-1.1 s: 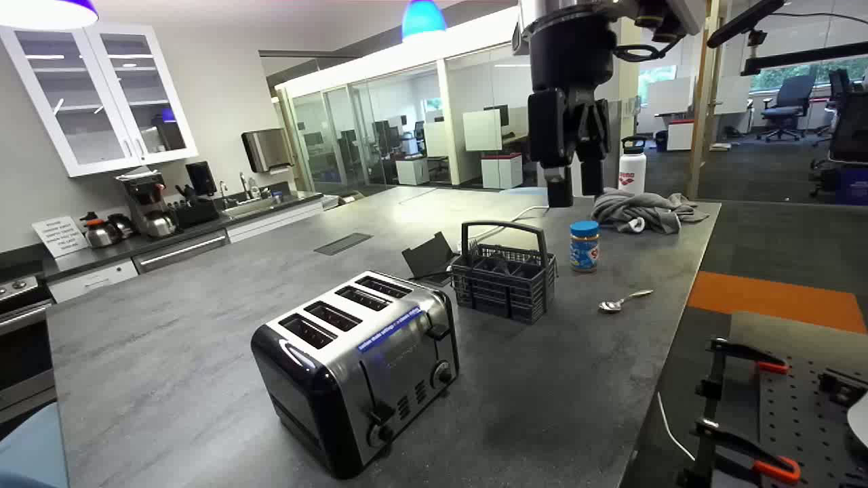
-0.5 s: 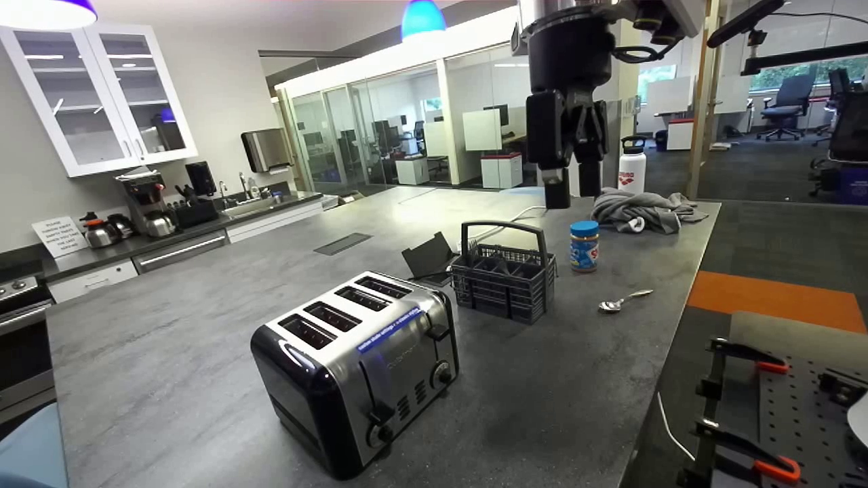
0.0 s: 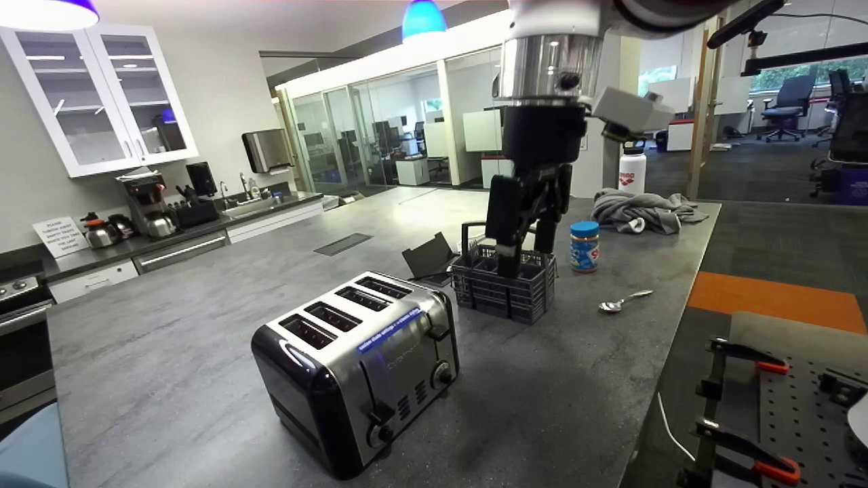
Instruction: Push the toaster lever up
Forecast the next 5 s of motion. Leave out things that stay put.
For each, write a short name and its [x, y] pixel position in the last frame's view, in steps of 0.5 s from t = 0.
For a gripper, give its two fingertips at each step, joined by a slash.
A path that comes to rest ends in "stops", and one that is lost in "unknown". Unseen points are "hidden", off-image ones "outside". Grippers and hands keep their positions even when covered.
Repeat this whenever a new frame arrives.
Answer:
gripper: [539, 250]/[508, 272] [515, 304]/[481, 336] [509, 339]/[472, 372] [500, 366]/[462, 398] [489, 364]/[455, 398] [460, 382]/[444, 400] [438, 402]/[438, 403] [432, 413]/[431, 413] [432, 416]/[432, 417] [427, 419]/[427, 419] [421, 422]/[421, 423]

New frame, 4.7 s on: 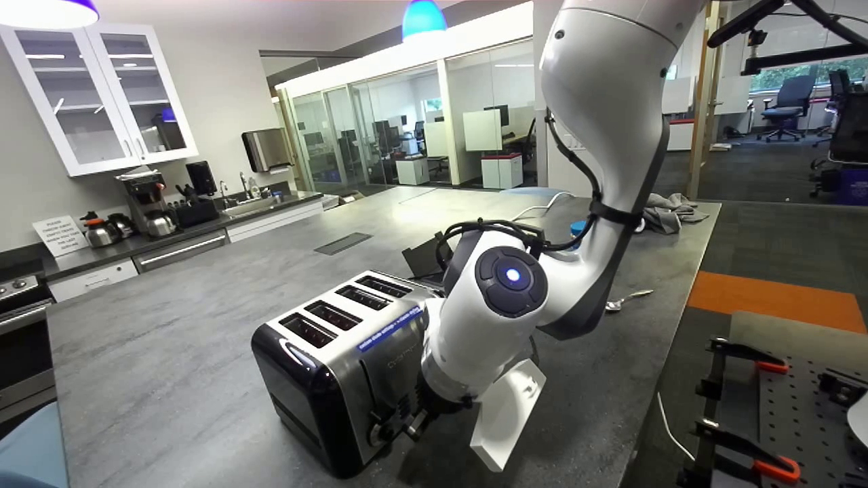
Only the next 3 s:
black toaster lever: [382, 411] [380, 400] [377, 389] [374, 381] stops
gripper: [424, 419]/[424, 420] [419, 422]/[419, 423] [414, 418]/[414, 418] [413, 418]/[413, 419] [419, 424]/[418, 424] [435, 402]/[435, 402] [445, 355]/[445, 355]

